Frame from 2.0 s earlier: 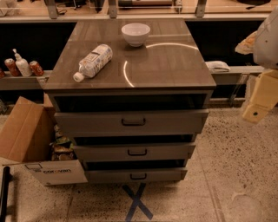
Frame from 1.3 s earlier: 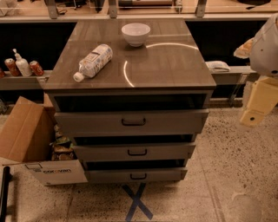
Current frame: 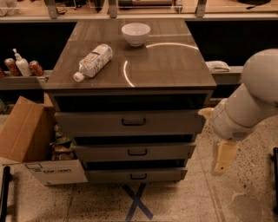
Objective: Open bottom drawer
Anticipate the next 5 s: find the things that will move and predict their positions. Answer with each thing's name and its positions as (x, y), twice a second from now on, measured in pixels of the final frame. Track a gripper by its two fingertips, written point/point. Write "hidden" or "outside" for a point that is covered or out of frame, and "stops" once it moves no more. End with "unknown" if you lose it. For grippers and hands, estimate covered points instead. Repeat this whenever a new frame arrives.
robot gripper with yellow fingers: (199, 113)/(215, 173) (183, 143)/(203, 199) (178, 154)/(198, 208) (179, 156)/(196, 209) (178, 162)/(189, 210) (176, 167)/(183, 212) (174, 171)/(180, 215) (169, 172)/(175, 213) (163, 170)/(169, 208) (161, 169)/(166, 205) (159, 167)/(164, 202)

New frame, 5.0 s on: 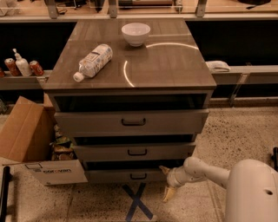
grey drawer with black handle: (136, 173) (136, 173) (136, 173) (136, 175) (136, 177) stops
robot gripper with yellow fingers: (159, 167)/(164, 202) (157, 166)/(160, 198) (155, 165)/(156, 194) (155, 169)/(155, 189) (155, 176)/(155, 185) (155, 178)/(155, 187) (155, 179)/(155, 188) (154, 175)/(155, 191) (153, 175)/(155, 195) (152, 175)/(155, 200) (151, 176)/(156, 205)

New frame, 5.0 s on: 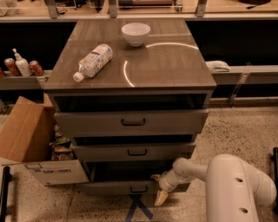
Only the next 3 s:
grey drawer with black handle: (136, 179) (136, 182) (136, 189) stops
robot gripper with yellow fingers: (151, 176)/(156, 205) (151, 185)/(153, 204) (152, 202)/(153, 210) (151, 203)/(152, 211) (150, 204)/(152, 211) (150, 199)/(153, 214) (153, 186)/(161, 220)

